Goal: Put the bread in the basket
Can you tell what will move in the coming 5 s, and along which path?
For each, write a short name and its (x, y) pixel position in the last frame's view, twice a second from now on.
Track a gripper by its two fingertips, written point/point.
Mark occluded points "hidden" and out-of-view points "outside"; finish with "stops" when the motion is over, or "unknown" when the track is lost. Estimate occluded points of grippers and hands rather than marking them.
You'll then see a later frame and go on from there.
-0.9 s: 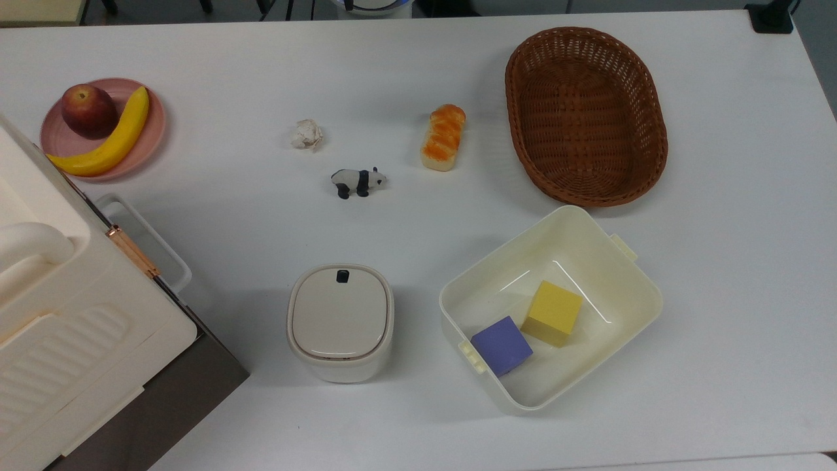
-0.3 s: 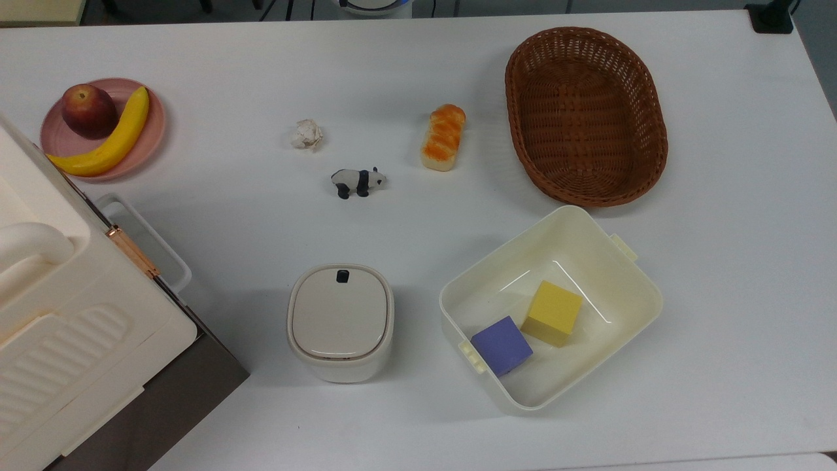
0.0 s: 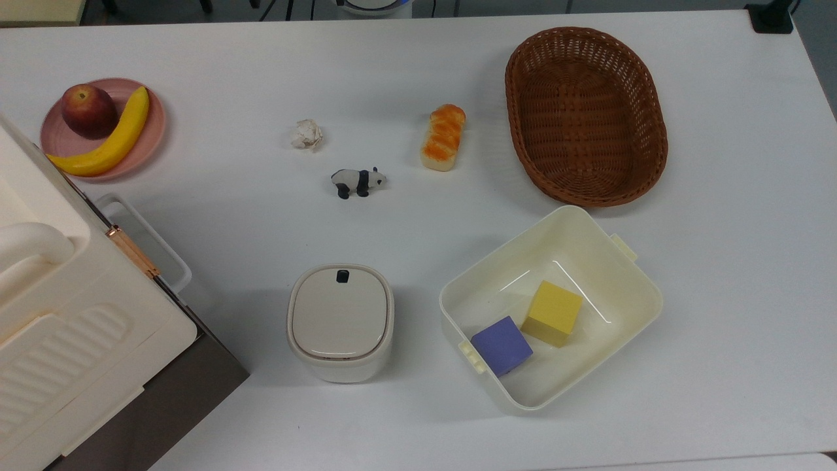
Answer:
bread roll: (443, 137) (443, 137) (443, 137) (443, 137) (443, 137) (443, 137) (444, 138) (446, 142) (445, 144) (464, 127) (531, 100)
robot gripper: (255, 7)/(340, 4) (322, 27)/(402, 18) (369, 40)/(442, 39) (395, 77)/(462, 83) (408, 104)/(470, 112) (417, 120)/(476, 126) (427, 135)/(476, 141) (436, 142)/(463, 149) (439, 143)/(454, 148) (457, 129)/(471, 130) (527, 102)/(541, 98)

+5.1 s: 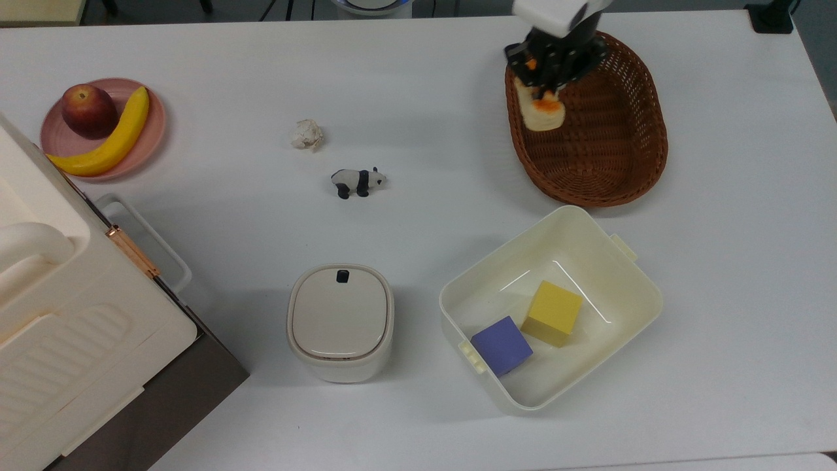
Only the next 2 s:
bread roll: (540, 97) (568, 117) (564, 157) stops
robot gripper: (536, 98)/(551, 94) (576, 90)/(607, 82) (565, 90)/(623, 79) (449, 59)/(521, 59) (289, 20)/(375, 21)

